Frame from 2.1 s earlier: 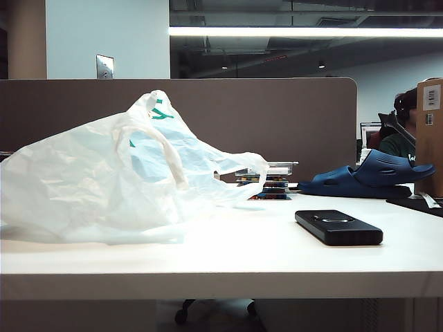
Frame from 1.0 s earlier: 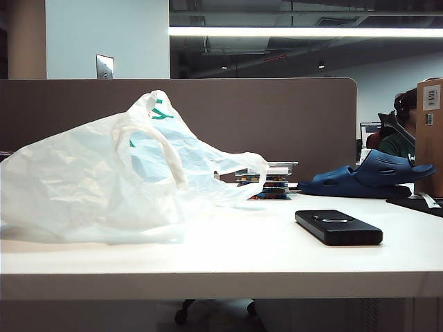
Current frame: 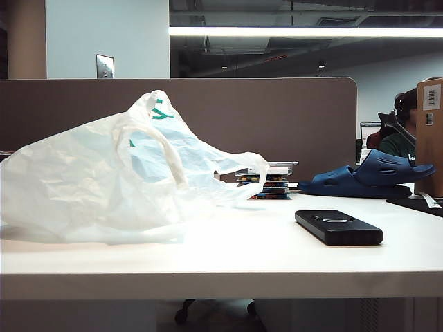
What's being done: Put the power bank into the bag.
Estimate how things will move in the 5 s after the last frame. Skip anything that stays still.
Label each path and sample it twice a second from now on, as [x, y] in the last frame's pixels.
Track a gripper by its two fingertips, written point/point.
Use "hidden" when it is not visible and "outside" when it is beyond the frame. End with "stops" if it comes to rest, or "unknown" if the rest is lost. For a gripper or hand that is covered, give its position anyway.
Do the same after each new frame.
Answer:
robot's right gripper: outside outside outside outside [371, 26]/[372, 27] [383, 20]/[385, 21] [350, 77]/[352, 78] [323, 109]/[374, 118] [304, 138]/[361, 146] [307, 171]/[364, 176] [306, 201]/[363, 205]

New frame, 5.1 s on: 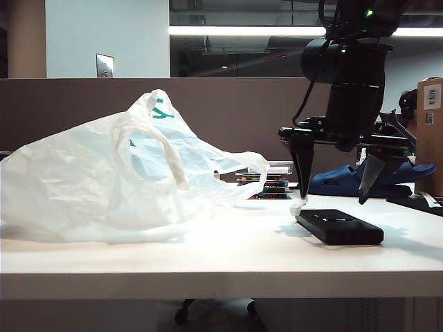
black power bank: [338, 227] [338, 227] [338, 227] [339, 227] [341, 226] [342, 225] [338, 208] [331, 182] [319, 171] [308, 167] [301, 166]
robot's left gripper: outside outside outside outside outside outside outside outside [116, 50]/[142, 45] [137, 75]/[163, 74] [143, 94]/[169, 95]
robot's right gripper: [304, 199]/[360, 204] [303, 218]/[360, 222] [303, 226]/[360, 230] [307, 229]/[356, 230] [310, 229]/[354, 230] [311, 227]/[354, 229] [312, 213]/[355, 215] [303, 179]/[344, 182] [292, 170]/[332, 175] [279, 162]/[318, 168] [276, 161]/[314, 167]

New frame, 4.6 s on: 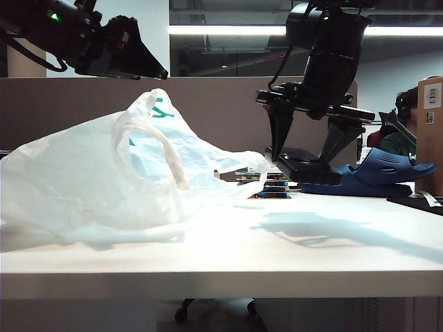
black power bank: [304, 166] [300, 165] [296, 165] [270, 159] [246, 179] [228, 165] [206, 149] [187, 155] hidden hidden hidden
white plastic bag: [121, 177] [121, 177] [121, 176] [132, 175] [128, 172] [123, 175] [119, 175] [121, 171] [119, 173] [116, 174] [115, 178]
robot's left gripper: [139, 76]/[166, 75] [145, 102]/[171, 104] [155, 107]/[155, 107] [173, 96]/[174, 96] [184, 77]/[185, 77] [186, 81]/[186, 79] [187, 75]/[187, 73] [187, 71]/[188, 70] [185, 87]/[186, 86] [177, 103]/[178, 103] [180, 103]/[181, 103]
robot's right gripper: [278, 162]/[316, 168] [273, 160]/[311, 167] [269, 160]/[307, 168] [244, 149]/[280, 162] [222, 170]/[258, 185] [205, 152]/[238, 170] [190, 137]/[221, 159] [161, 149]/[192, 175] [147, 174]/[178, 204] [140, 184]/[172, 215] [146, 200]/[180, 223]

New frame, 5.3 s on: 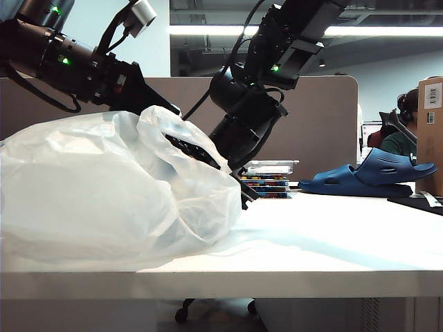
white plastic bag: [116, 182] [118, 184] [120, 196] [123, 194] stops
robot's left gripper: [174, 113]/[177, 114] [171, 115]/[175, 116] [165, 105]/[179, 108] [111, 43]/[138, 55] outside outside outside outside outside outside outside
robot's right gripper: [147, 203]/[189, 228] [189, 167]/[228, 192] [232, 144]/[265, 164] [291, 120]/[292, 121] [338, 59]/[339, 59] outside outside outside outside outside outside

